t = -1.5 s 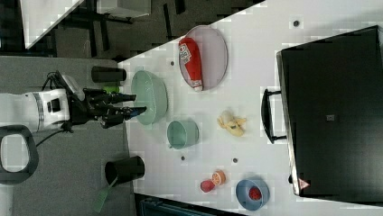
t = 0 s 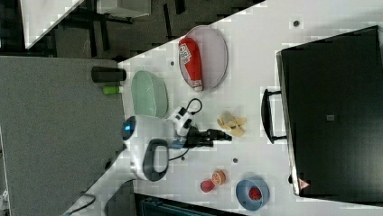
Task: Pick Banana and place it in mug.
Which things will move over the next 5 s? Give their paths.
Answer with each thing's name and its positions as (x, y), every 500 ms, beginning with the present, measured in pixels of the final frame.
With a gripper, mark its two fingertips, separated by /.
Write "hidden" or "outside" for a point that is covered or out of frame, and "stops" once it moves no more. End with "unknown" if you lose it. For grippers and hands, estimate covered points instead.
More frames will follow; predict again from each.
peeled yellow toy banana: (232, 124) (232, 124) (236, 124) (225, 129) (206, 134) (179, 141) (154, 146) (156, 143) (161, 140) (169, 137) (177, 135)
black two-finger robot gripper: (214, 144)/(232, 138) (225, 135)/(241, 125) (233, 129)/(244, 122) (223, 133)/(233, 128) (205, 137)/(214, 134) (178, 142)/(186, 140) (153, 146)/(161, 145) (156, 143)/(162, 143) (152, 139)/(159, 139) (141, 133)/(152, 135) (131, 128)/(144, 130)

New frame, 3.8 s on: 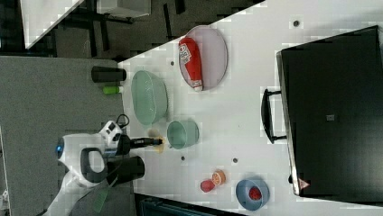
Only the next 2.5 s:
peeled yellow toy banana: (157, 141) (165, 138) (173, 136) (180, 134) stops
black two-finger robot gripper: (157, 142)/(163, 141) (146, 136)/(155, 137) (136, 130)/(148, 132) (128, 125)/(143, 130) (141, 126)/(158, 143) (149, 126)/(168, 152)

